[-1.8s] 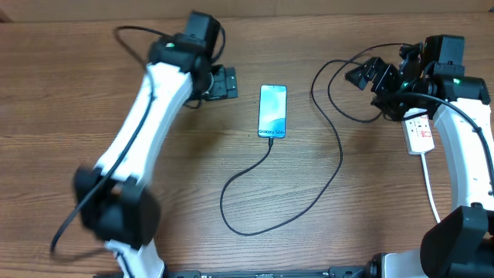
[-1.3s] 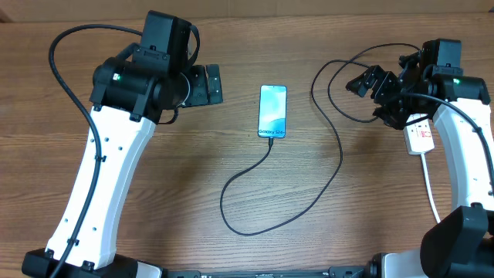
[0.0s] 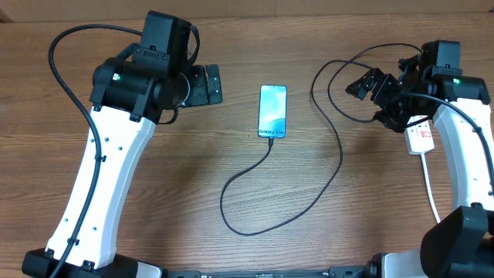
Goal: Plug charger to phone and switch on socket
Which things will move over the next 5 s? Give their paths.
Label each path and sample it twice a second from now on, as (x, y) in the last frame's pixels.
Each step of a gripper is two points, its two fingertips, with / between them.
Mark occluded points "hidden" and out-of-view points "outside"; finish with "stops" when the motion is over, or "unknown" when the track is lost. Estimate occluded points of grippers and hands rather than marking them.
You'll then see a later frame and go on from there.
robot's right gripper: (348, 91)/(374, 114) (347, 88)/(371, 112) (341, 81)/(367, 101) (343, 75)/(370, 93) (394, 45)/(420, 70) (446, 71)/(464, 101) (436, 73)/(455, 100) (420, 76)/(440, 100) (415, 85)/(436, 109) (404, 89)/(426, 113) (404, 89)/(426, 113)

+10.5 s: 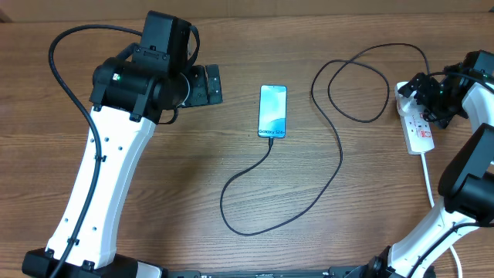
robot's right gripper: (400, 91)/(424, 113) (395, 90)/(420, 111) (396, 90)/(420, 111) (405, 89)/(425, 112) (403, 91)/(424, 114) (400, 90)/(422, 112) (399, 91)/(421, 112) (398, 93)/(421, 113) (393, 96)/(416, 117) (372, 101)/(391, 124) (373, 100)/(391, 123)

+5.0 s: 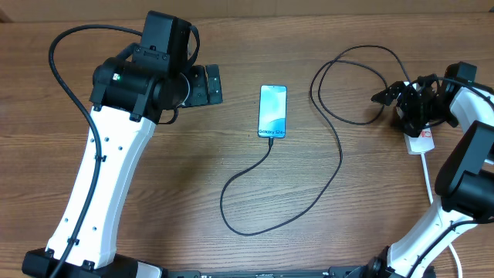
robot's left gripper: (170, 93)/(215, 87) (170, 93)/(215, 87) (170, 93)/(215, 87) (170, 93)/(215, 87) (170, 93)/(215, 87) (170, 93)/(215, 87) (170, 93)/(215, 87) (170, 93)/(215, 87) (169, 97)/(214, 91) (165, 80)/(212, 74) (141, 73)/(185, 64)
robot's right gripper: (373, 100)/(391, 123) (377, 99)/(395, 123) (386, 96)/(403, 121) (402, 91)/(422, 116) (411, 87)/(435, 112) (436, 79)/(466, 105) (452, 77)/(488, 105) stops

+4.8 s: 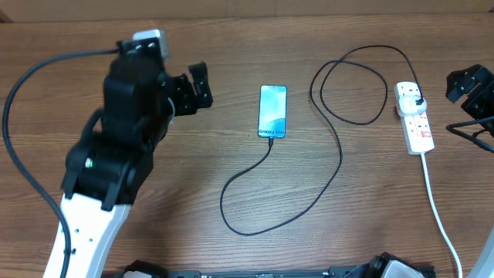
robot's left gripper: (155, 75)/(202, 67) (131, 92)/(173, 88) (113, 136)/(154, 134) (119, 152)/(162, 152) (133, 164)/(172, 162) stops
robot's right gripper: (452, 78)/(487, 106) (452, 78)/(487, 106) (452, 78)/(487, 106) (452, 78)/(487, 106) (452, 78)/(487, 106) (452, 78)/(487, 106) (452, 78)/(487, 106) (452, 78)/(487, 106) (412, 67)/(452, 81) (365, 114)/(405, 111) (364, 144)/(404, 139)

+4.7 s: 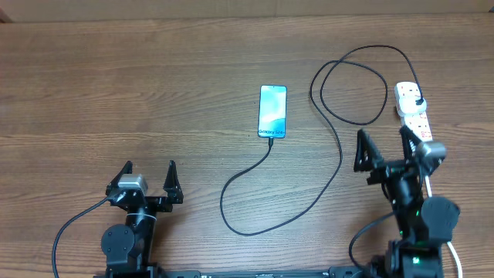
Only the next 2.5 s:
robot's right gripper: (361, 133)/(401, 129) (363, 150)/(404, 145) (357, 155)/(394, 154) stops

